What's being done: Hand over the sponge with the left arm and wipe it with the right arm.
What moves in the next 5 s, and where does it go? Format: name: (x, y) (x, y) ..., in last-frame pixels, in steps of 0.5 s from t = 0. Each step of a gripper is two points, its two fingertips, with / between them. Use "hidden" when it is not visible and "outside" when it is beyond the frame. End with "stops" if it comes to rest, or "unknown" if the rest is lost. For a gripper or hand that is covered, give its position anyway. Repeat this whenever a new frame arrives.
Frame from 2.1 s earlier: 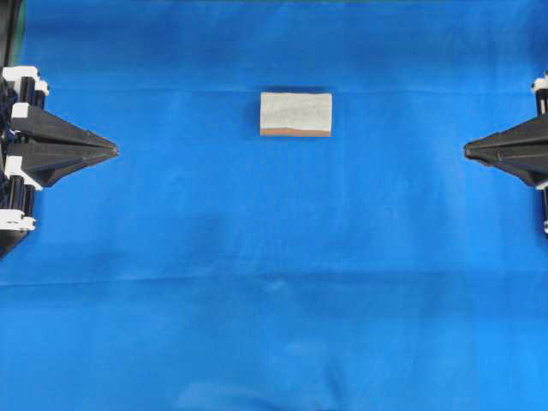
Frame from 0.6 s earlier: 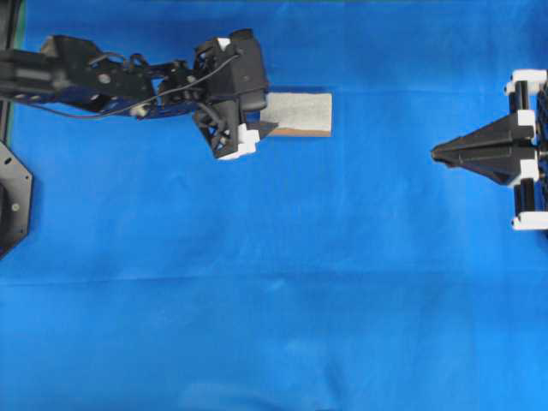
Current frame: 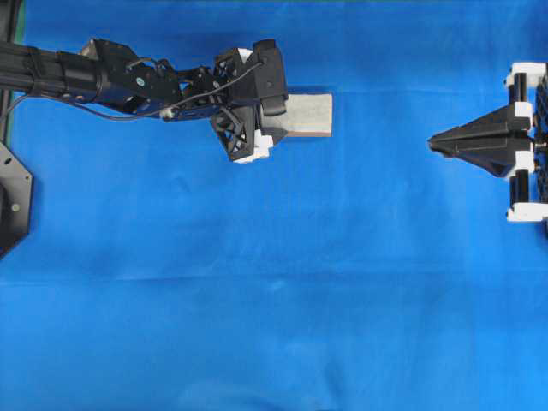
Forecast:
grey and orange sponge: (296, 114) (290, 143) (284, 171) (281, 190) (282, 195) (282, 200) (282, 202) (282, 202) (282, 202) (281, 202) (288, 204)
robot's left gripper: (279, 88)/(287, 139) (277, 104)/(281, 123) (272, 121)/(274, 142) (265, 188)/(266, 210) (266, 189)/(267, 211) (266, 189)/(267, 211) (266, 189)/(267, 211) (266, 191)/(266, 209) (266, 191)/(266, 209) (270, 191)/(270, 207) (241, 164)/(241, 221)
robot's right gripper: (436, 155)/(436, 137) (435, 154)/(435, 136) (435, 154)/(435, 136) (433, 155)/(433, 137) (411, 173)/(410, 154) (351, 227)/(346, 160) (296, 228)/(297, 167) (285, 227)/(288, 169) (282, 227)/(286, 172) (288, 217)/(289, 184) (310, 221)/(310, 187)

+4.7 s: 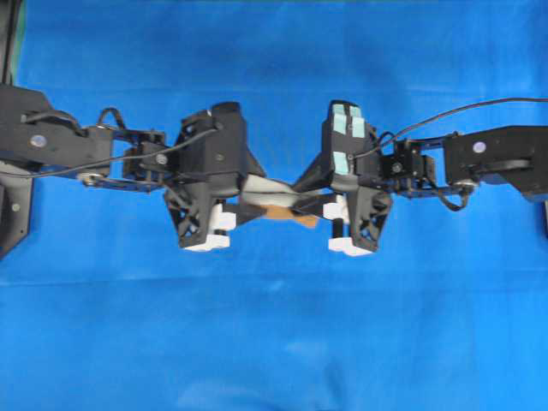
grey and orange sponge: (281, 201) (292, 205) (300, 210) (296, 207) (300, 178) (302, 169) (300, 203) (302, 204) (305, 154) (300, 180) (301, 241)
robot's left gripper: (267, 179)/(267, 217) (221, 161)/(219, 219) (211, 157)/(209, 216) (211, 157)/(209, 216) (211, 157)/(209, 216) (211, 152)/(210, 210) stops
robot's right gripper: (293, 217)/(295, 183) (315, 223)/(316, 189) (310, 223)/(311, 191) (307, 228)/(307, 200) (311, 176)/(313, 148) (314, 167)/(316, 140) (317, 247)/(316, 219) (316, 238)/(315, 210) (315, 162)/(317, 135) (310, 202)/(310, 175) (314, 264)/(313, 237)

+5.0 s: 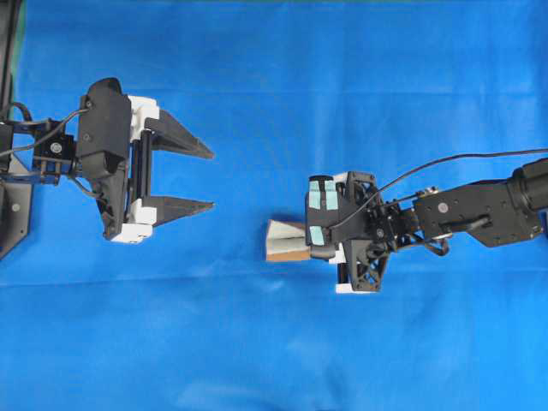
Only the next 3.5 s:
grey and orange sponge: (301, 242) (301, 214) (301, 197) (301, 184) stops
robot's left gripper: (211, 153)/(210, 211) (211, 153)/(210, 212) (211, 153)/(210, 212) (212, 153)/(210, 212) (212, 153)/(210, 211) (212, 153)/(210, 212) (212, 153)/(210, 212) (177, 130)/(176, 192)
robot's right gripper: (314, 264)/(313, 237) (315, 215)/(315, 188) (315, 187)/(316, 160) (310, 193)/(312, 166) (309, 209)/(312, 156) (316, 198)/(320, 139) (323, 197)/(326, 136) (360, 181)/(366, 114)

